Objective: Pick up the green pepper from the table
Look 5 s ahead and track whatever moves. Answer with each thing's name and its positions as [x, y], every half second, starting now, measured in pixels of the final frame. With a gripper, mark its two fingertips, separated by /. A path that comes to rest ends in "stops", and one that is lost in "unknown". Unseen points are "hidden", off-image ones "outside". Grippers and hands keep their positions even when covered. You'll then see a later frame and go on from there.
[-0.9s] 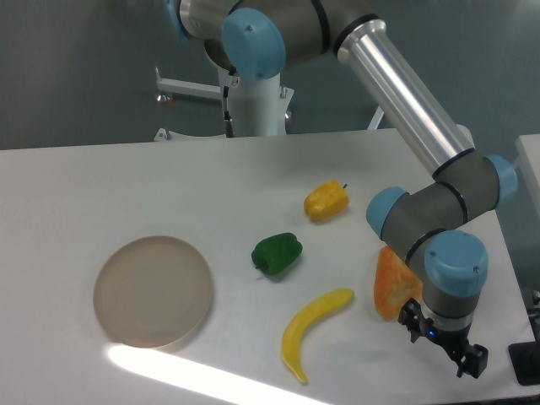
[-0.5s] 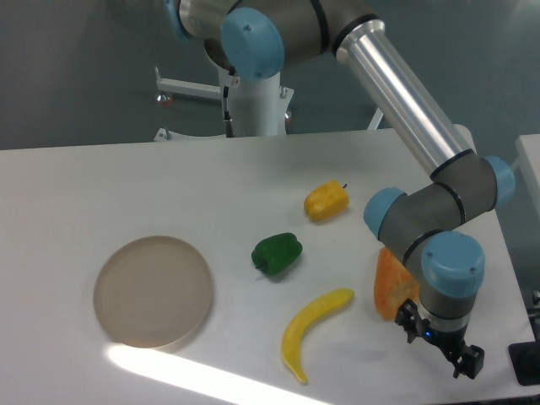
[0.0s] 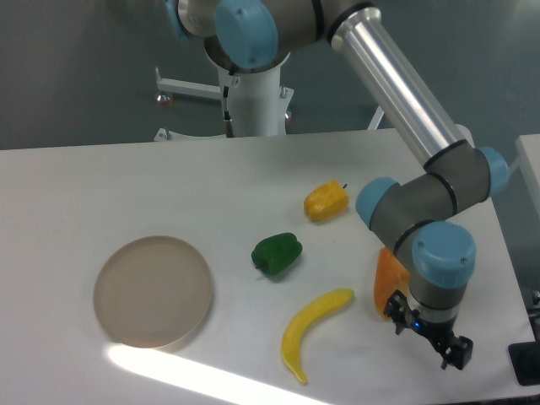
green pepper: [277, 254] [277, 254] [277, 254] [277, 254] [277, 254] [277, 254] [277, 254] [277, 254] [277, 254] [281, 258] [323, 256]
gripper: [449, 367]/[406, 335] [419, 320]/[375, 294] [386, 286]/[343, 262] [351, 261]/[312, 235] [317, 258]/[283, 229] [310, 262]/[277, 234] [310, 256]/[276, 228] [300, 258]/[268, 229] [292, 256]/[272, 239] [292, 253]/[280, 244] [328, 252]/[315, 242]

